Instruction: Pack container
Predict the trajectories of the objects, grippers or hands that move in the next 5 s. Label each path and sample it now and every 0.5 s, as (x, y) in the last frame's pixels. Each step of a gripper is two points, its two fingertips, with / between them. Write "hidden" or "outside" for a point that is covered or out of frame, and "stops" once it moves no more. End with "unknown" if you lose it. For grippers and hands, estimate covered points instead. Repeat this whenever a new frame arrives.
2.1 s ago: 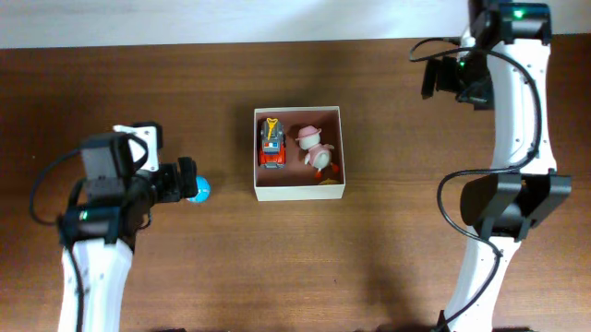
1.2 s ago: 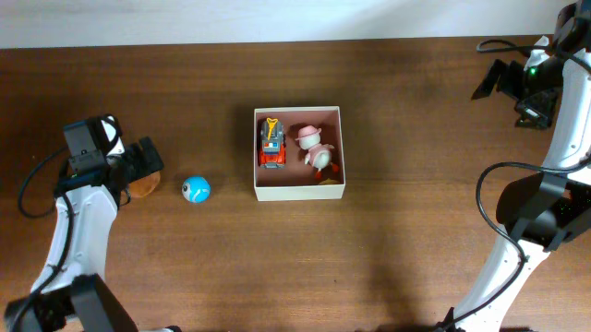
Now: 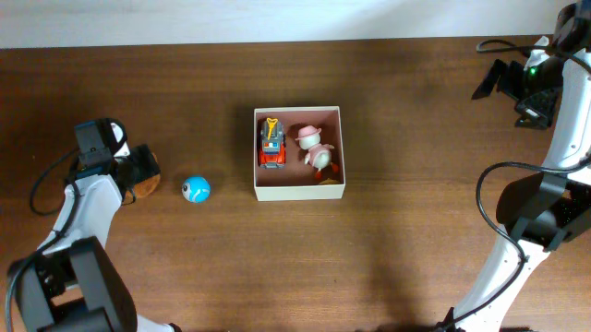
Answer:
brown plush toy: (141, 175) (140, 173) (205, 172) (270, 170) (293, 170) (295, 171) hidden hidden hidden hidden (291, 171)
robot's left gripper: (123, 173)/(150, 161) (138, 165)/(140, 165) (159, 140)/(161, 139) (270, 139)/(273, 139) (284, 158)/(287, 158) (268, 153)/(300, 150) (269, 150)/(301, 148) (284, 158)/(289, 158) (312, 168)/(316, 169) (306, 168)/(310, 169) (285, 163)/(289, 164)

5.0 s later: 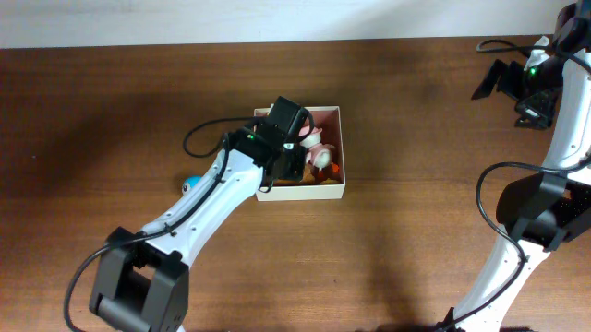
brown plush toy: (291, 171) (299, 168) (301, 169) (300, 171) (294, 175) (280, 181) (271, 181) stops
white open box: (299, 153) (299, 153) (299, 153) (299, 154) (297, 156) (290, 163) stops
toy duck with pink hat: (316, 150) (316, 150) (316, 150) (316, 151) (314, 154) (310, 160) stops
robot's left gripper: (285, 163)/(289, 164) (273, 168)/(278, 168) (301, 150)/(321, 156) (307, 153)/(323, 160) (302, 164)/(308, 166) (274, 161)/(282, 164) (252, 163)/(262, 166) (254, 142)/(267, 145) (257, 164)/(263, 166) (263, 175)/(263, 175) (265, 185)/(265, 185)

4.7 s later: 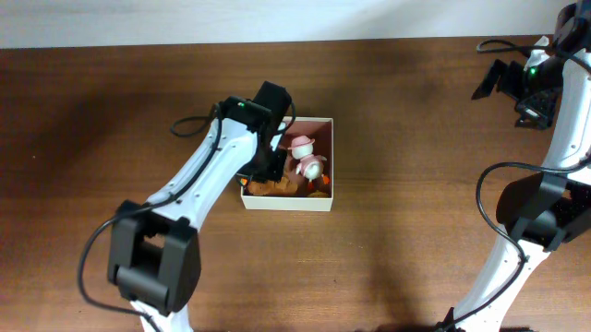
robot's left gripper: (264, 179)/(264, 179) (265, 183)/(265, 183) (265, 179)/(265, 179) (265, 177)/(265, 177) (266, 167)/(271, 168) (258, 159)/(272, 162) (204, 148)/(231, 149) (199, 168)/(224, 166) (190, 181)/(214, 178) (190, 186)/(206, 185) (201, 186)/(201, 186)

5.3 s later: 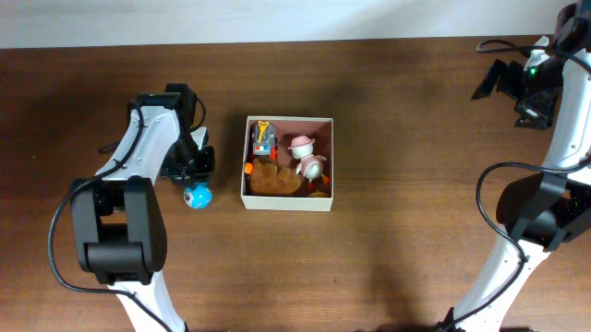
blue ball: (198, 196) (190, 198) (190, 185) (192, 162) hidden hidden hidden (230, 136) (283, 148) (312, 167) (313, 172)
robot's left gripper: (197, 188)/(208, 187) (181, 195)/(205, 194) (176, 200)/(204, 200) (182, 168)/(209, 167) (186, 155)/(212, 154) (197, 154)/(205, 154) (197, 156)/(207, 155) (223, 140)/(234, 141) (283, 153)/(294, 159) (297, 166)/(321, 183) (295, 158)/(327, 181)

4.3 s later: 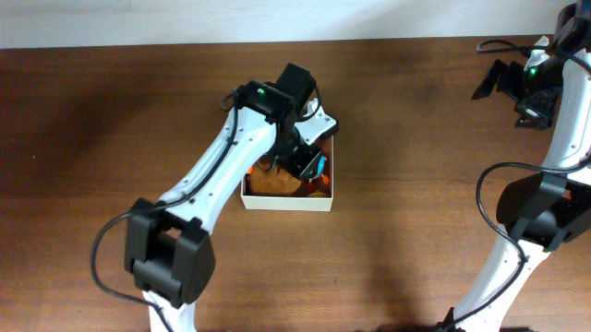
blue ball: (312, 165) (312, 170) (313, 176) stops
robot's left gripper: (304, 167)/(314, 174) (295, 160)/(327, 183) (287, 153)/(323, 168) (271, 158)/(311, 170) (204, 95)/(256, 105) (66, 96)/(140, 95) (123, 158)/(184, 164) (144, 190)/(200, 198) (152, 198)/(205, 206) (163, 207)/(212, 214) (163, 207)/(212, 214)

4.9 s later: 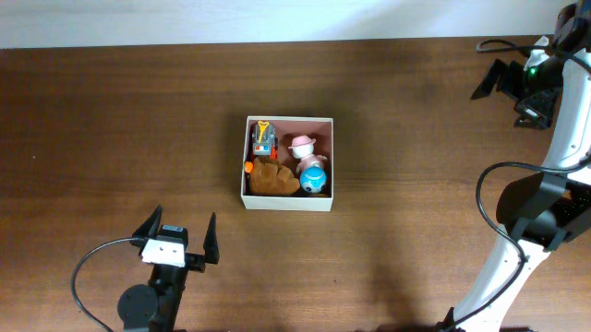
robot's right gripper: (473, 96)/(510, 120) (473, 97)/(510, 120) (446, 90)/(487, 109) (405, 54)/(467, 52) (456, 97)/(521, 101) (447, 172)/(503, 170) (434, 191)/(487, 186) (413, 199)/(459, 195) (409, 205)/(454, 201) stops

